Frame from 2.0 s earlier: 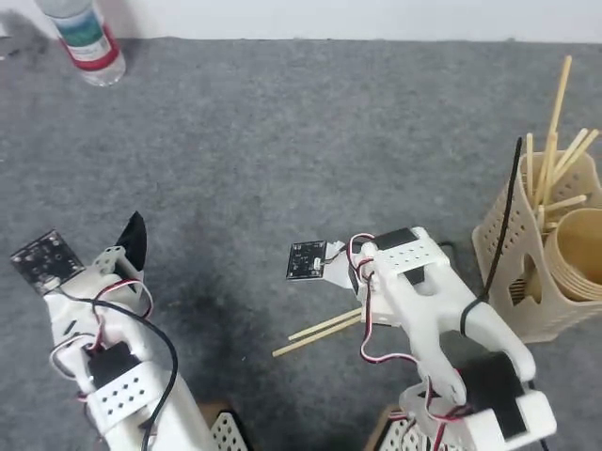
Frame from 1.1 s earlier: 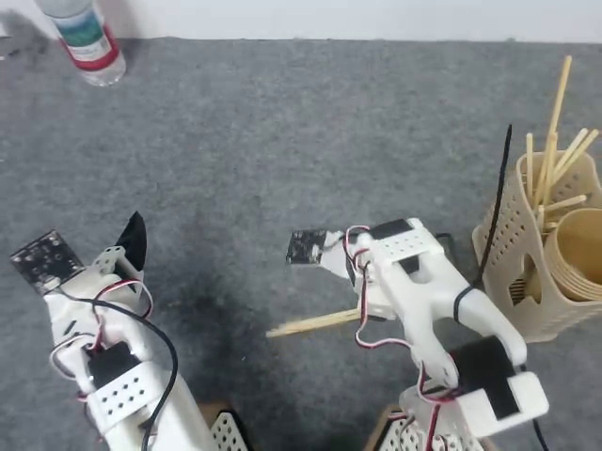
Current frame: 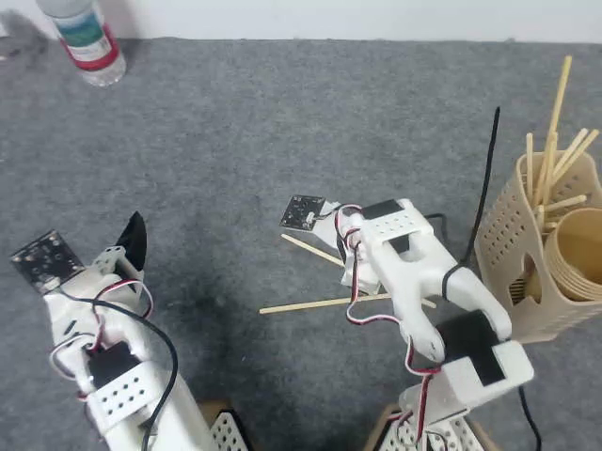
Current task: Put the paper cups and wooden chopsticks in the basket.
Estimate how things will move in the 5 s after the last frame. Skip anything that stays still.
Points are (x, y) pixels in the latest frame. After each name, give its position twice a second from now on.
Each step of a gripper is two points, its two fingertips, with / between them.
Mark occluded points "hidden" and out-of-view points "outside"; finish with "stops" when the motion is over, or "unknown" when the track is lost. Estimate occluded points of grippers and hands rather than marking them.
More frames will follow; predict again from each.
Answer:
beige perforated basket: (548, 248) (548, 248) (548, 248) (548, 248) (548, 248) (548, 248) (548, 248) (527, 235) (433, 289) stops
stack of brown paper cups: (578, 259) (578, 259) (578, 259) (578, 259) hidden hidden hidden (555, 254) (357, 334) stops
wooden chopstick: (358, 271) (358, 273) (367, 225) (483, 144) (544, 142) (584, 162) (570, 185) (517, 183) (342, 260) (338, 251) (338, 251)
wooden chopstick: (551, 137) (551, 137) (551, 137) (551, 137) (551, 137) (551, 137) (551, 137) (476, 160) (320, 263) stops
wooden chopstick: (546, 193) (546, 193) (546, 193) (546, 193) hidden hidden hidden (515, 193) (356, 268) (350, 266) hidden
wooden chopstick: (542, 193) (542, 193) (542, 193) (542, 193) hidden hidden hidden (511, 195) (354, 278) (350, 272) hidden
wooden chopstick: (530, 200) (530, 200) (530, 200) hidden hidden (530, 200) (530, 200) hidden (373, 275) (357, 278) (357, 278)
bundle of wooden chopsticks: (543, 211) (543, 211) (543, 211) (543, 211) hidden hidden hidden (517, 202) (378, 282) (376, 277) hidden
left gripper: (133, 216)/(138, 211) (133, 216)/(138, 211) (133, 216)/(138, 211) (133, 216)/(138, 211) (138, 216)/(144, 211) (146, 215)/(151, 211) stops
right gripper: (367, 279)/(370, 272) (366, 281)/(369, 273) (371, 232)/(376, 225) (482, 148)/(497, 142) (549, 120)/(560, 120) (598, 108)/(600, 113) (571, 120)/(600, 136) (442, 150)/(489, 148) (388, 207)/(419, 183) (431, 207)/(461, 186) (392, 242)/(417, 219)

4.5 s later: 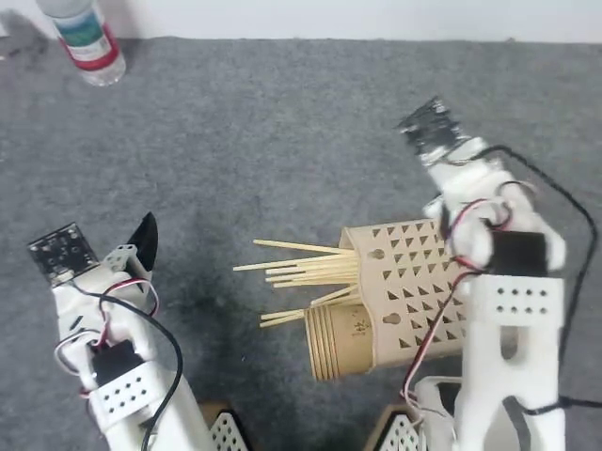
beige perforated basket: (434, 288) (434, 288) (434, 288) (454, 287) (503, 287) (509, 287) stops
stack of brown paper cups: (356, 336) (358, 336) (361, 335) (381, 330) (428, 318) (434, 314) stops
wooden chopstick: (318, 260) (318, 260) (318, 260) (332, 265) (367, 276) (367, 276) (367, 276) (367, 276) hidden hidden (367, 276)
wooden chopstick: (350, 266) hidden hidden hidden (371, 250) stops
wooden chopstick: (350, 272) hidden hidden hidden (408, 264) (416, 262) (416, 262) (416, 262) hidden hidden hidden
wooden chopstick: (357, 278) (357, 278) (357, 278) (371, 281) (405, 289) (412, 287) (412, 287) (412, 287) hidden hidden hidden
bundle of wooden chopsticks: (376, 277) hidden hidden hidden (423, 269) (430, 266) (430, 266) (430, 266) hidden hidden hidden
left gripper: (146, 215)/(151, 211) (146, 215)/(151, 211) (146, 215)/(151, 211) (146, 215)/(151, 211) (146, 215)/(151, 211) (146, 215)/(151, 211) (172, 202)/(223, 203) (271, 188)/(349, 203) (366, 205)/(436, 225) (435, 239)/(495, 256) (453, 242)/(509, 259)
right gripper: (431, 207)/(461, 186) (392, 242)/(417, 219) (354, 278)/(373, 253) (353, 294)/(367, 270) (406, 284)/(420, 263) (430, 272)/(444, 254) (474, 233)/(502, 225) outside outside outside outside

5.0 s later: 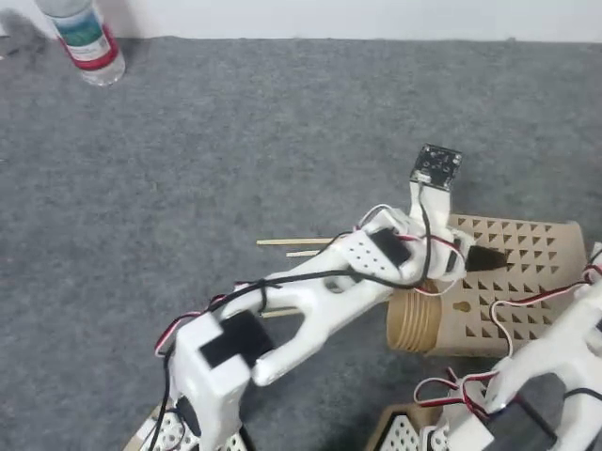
beige perforated basket: (509, 287) (504, 279) (499, 271) (494, 263) (492, 262) (485, 257) (476, 244) (466, 232) (475, 234) stops
stack of brown paper cups: (434, 314) (443, 307) (452, 301) (461, 294) (460, 294) (449, 291) (438, 275) (430, 257) (436, 246) hidden hidden
wooden chopstick: (371, 250) (367, 243) (364, 236) (360, 228) (362, 233) (367, 251) stops
bundle of wooden chopsticks: hidden hidden hidden hidden hidden hidden hidden (442, 207) (451, 204) stops
left gripper: (453, 242)/(509, 259) (465, 240)/(509, 252) (477, 237)/(508, 246) (489, 235)/(508, 239) (493, 235)/(509, 241) (496, 237)/(508, 244) (492, 229)/(503, 237) (483, 213)/(494, 221) (495, 206)/(545, 223) (502, 207)/(570, 229) (499, 205)/(563, 226)
right gripper: outside outside outside outside outside outside (569, 274)/(592, 281) (556, 281)/(581, 286) outside outside outside

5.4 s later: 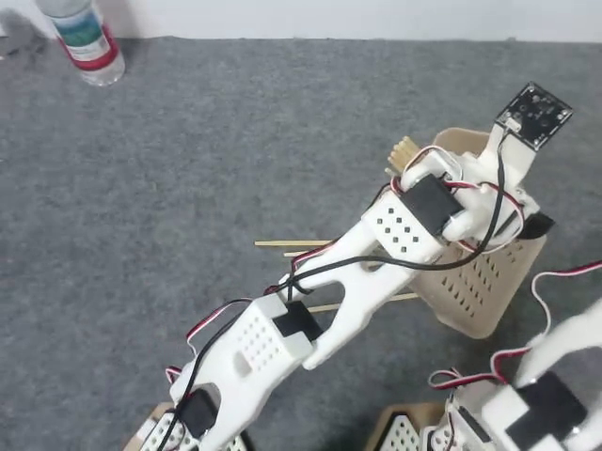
beige perforated basket: (475, 234) (469, 232) (462, 237) (480, 251) (500, 272) (505, 279) (481, 262) (461, 249) (455, 247) (448, 244) (438, 236)
stack of brown paper cups: hidden hidden hidden hidden (449, 253) (451, 259) (424, 241) (404, 229) (400, 228) (397, 228) (386, 219)
wooden chopstick: (437, 222) (434, 217) (428, 222) (451, 230) (479, 245) (484, 253) (436, 217) (387, 194) (357, 196) (327, 198) (315, 199)
bundle of wooden chopsticks: (448, 204) (443, 200) (437, 205) (464, 216) (495, 236) (500, 243) (464, 225) (436, 214) (429, 215) (421, 215) (410, 209)
left gripper: (494, 202)/(554, 222) (484, 193)/(545, 202) (478, 201)/(492, 208) (501, 224)/(510, 233) (528, 260)/(535, 269) (535, 269)/(567, 315) (504, 238)/(534, 277) (478, 213)/(491, 224) (471, 209)/(483, 219) (464, 205)/(475, 214) (452, 194)/(464, 202)
right gripper: outside outside (528, 242)/(544, 242) (495, 313)/(507, 313) (491, 311)/(502, 311) (490, 311)/(501, 311) (488, 304)/(499, 304) (490, 297)/(502, 298) (496, 295)/(508, 297) (501, 292)/(515, 296) (489, 296)/(503, 299)

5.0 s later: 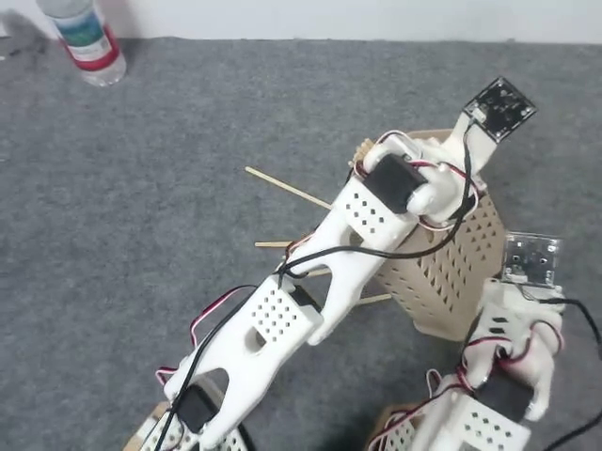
beige perforated basket: (438, 236) (420, 225) (417, 225) (426, 233) (436, 241) (449, 256) (463, 275) (477, 293) (477, 297) (472, 293) (477, 300)
stack of brown paper cups: (386, 219) (370, 207) (359, 210) (373, 213) (388, 217) (405, 230) (424, 249) (441, 275) (441, 279) (439, 274) (457, 294)
wooden chopstick: (345, 304) (334, 320) stops
wooden chopstick: (365, 265) (352, 265) stops
wooden chopstick: (367, 251) (352, 249) stops
bundle of wooden chopsticks: (410, 209) (396, 195) (388, 194) (404, 199) (420, 205) (438, 219) (459, 238) (475, 263) (476, 267) (472, 261) hidden
left gripper: (452, 194)/(464, 202) (437, 182)/(449, 191) (438, 183)/(450, 192) (454, 196)/(468, 205) (470, 208)/(486, 219) (490, 231)/(504, 244) (511, 261)/(523, 276) (523, 289)/(537, 308) (525, 290)/(551, 318) (528, 267)/(591, 316) (527, 233)/(584, 285)
right gripper: (489, 296)/(503, 299) (461, 296)/(474, 297) (468, 296)/(481, 299) (491, 304)/(503, 308) (514, 312)/(525, 318) outside outside outside outside outside outside

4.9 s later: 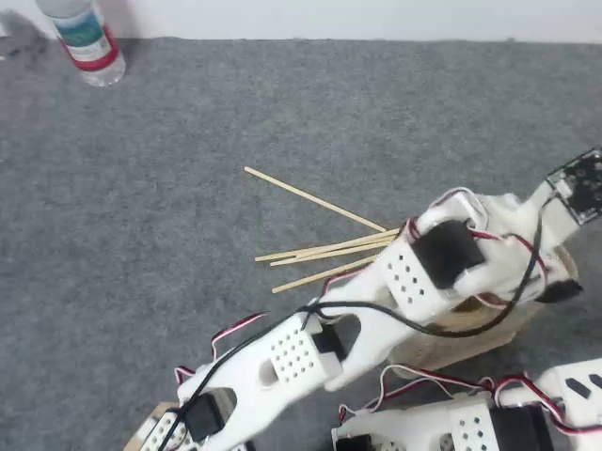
beige perforated basket: (477, 300) (477, 300) (477, 300) (477, 300) (477, 300) (477, 300) (478, 301) (480, 303) (481, 305) (483, 309) (485, 309)
stack of brown paper cups: (457, 294) (458, 295) (458, 296) (458, 296) (458, 296) (458, 296) (458, 297) (459, 299) (460, 300) (461, 307) (464, 307)
bundle of wooden chopsticks: hidden hidden hidden hidden (480, 273) (480, 273) (480, 274) (482, 277) (483, 278) hidden (489, 287)
left gripper: (523, 237)/(582, 288) (541, 216)/(590, 272) (560, 194)/(599, 256) (469, 118)/(525, 175) (303, 43)/(384, 87) (179, 147)/(251, 168) (158, 243)/(218, 246) (164, 258)/(222, 260) (169, 270)/(226, 271) (172, 274)/(229, 273) (172, 274)/(229, 273)
right gripper: outside outside outside outside (600, 249)/(600, 256) (583, 213)/(600, 220) (545, 226)/(594, 233) (519, 249)/(572, 252) (496, 269)/(552, 262) (481, 284)/(534, 267) (477, 289)/(523, 272)

